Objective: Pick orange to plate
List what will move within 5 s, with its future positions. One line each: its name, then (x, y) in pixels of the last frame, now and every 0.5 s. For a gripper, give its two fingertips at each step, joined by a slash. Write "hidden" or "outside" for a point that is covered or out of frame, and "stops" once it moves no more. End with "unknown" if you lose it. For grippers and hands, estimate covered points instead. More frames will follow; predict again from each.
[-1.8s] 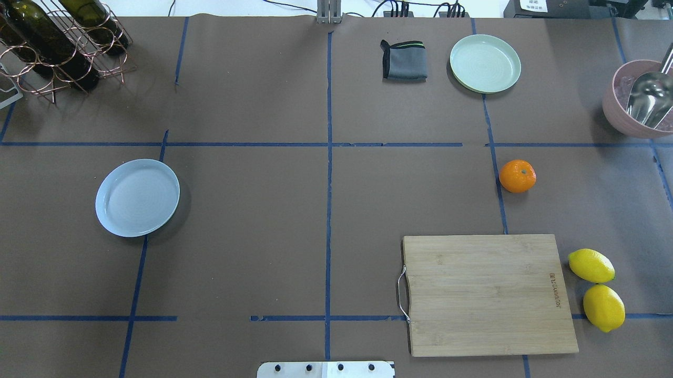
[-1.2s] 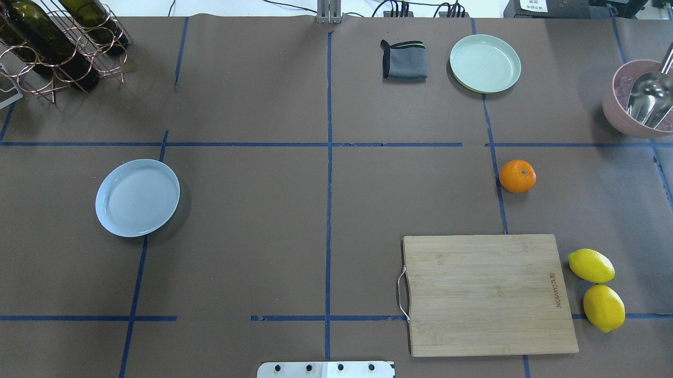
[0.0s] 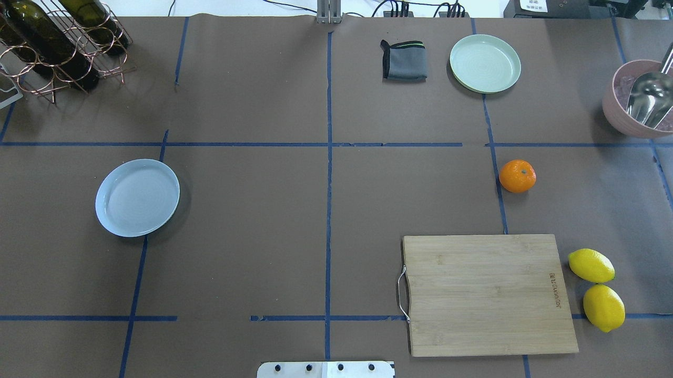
light blue plate: (138, 197) (138, 197) (138, 197) (138, 197) (138, 197) (142, 198) (179, 187) (242, 164) (309, 172) (329, 178) (330, 178)
robot's left gripper: outside outside (50, 171)/(76, 173) (73, 188)/(98, 188) (87, 197)/(107, 197) (101, 199)/(110, 199) (128, 188)/(129, 188) (203, 158)/(204, 158) (275, 167)/(276, 167) (293, 171)/(294, 171) (271, 163)/(296, 165)

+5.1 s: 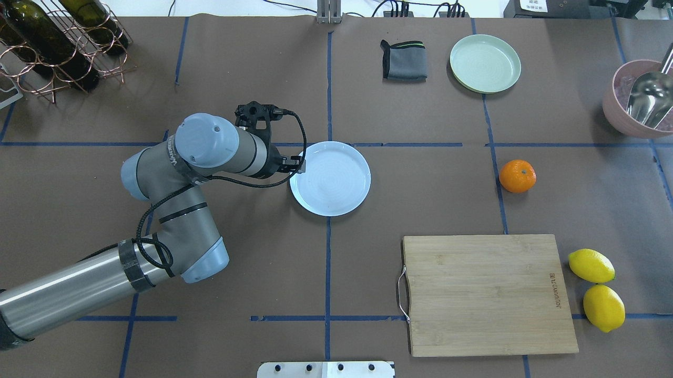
orange: (517, 176) (517, 176) (517, 176) (517, 176) (517, 176) (517, 176) (517, 176) (517, 176) (507, 171) (438, 161) (357, 157)
robot's left gripper: (260, 156)/(291, 160) (134, 97)/(172, 111) outside/(3, 85) outside outside outside stops
robot's right gripper: outside (666, 130)/outside (600, 116)/(630, 99) (541, 107)/(575, 93) (512, 137)/(548, 124) (502, 166)/(538, 154) (499, 177)/(534, 165) (500, 182)/(535, 171) (489, 177)/(518, 167) (401, 160)/(433, 155) (327, 159)/(359, 157)

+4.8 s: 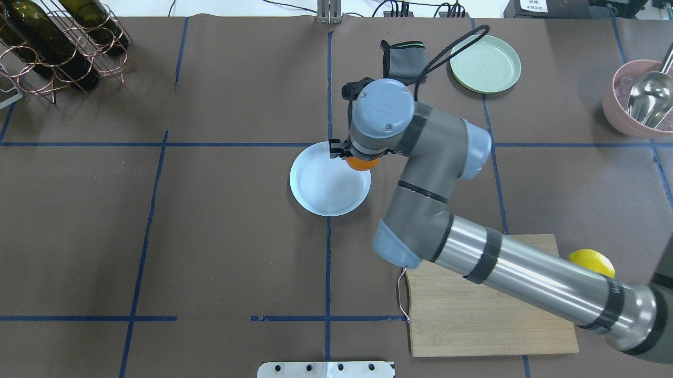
orange: (362, 154) (350, 161) (338, 168) (329, 173) stops
robot's right gripper: (348, 155)/(380, 153) (316, 168)/(347, 166) (314, 174)/(346, 171) (315, 150)/(353, 146) (392, 88)/(433, 76) (576, 48)/(614, 25) outside outside outside outside outside

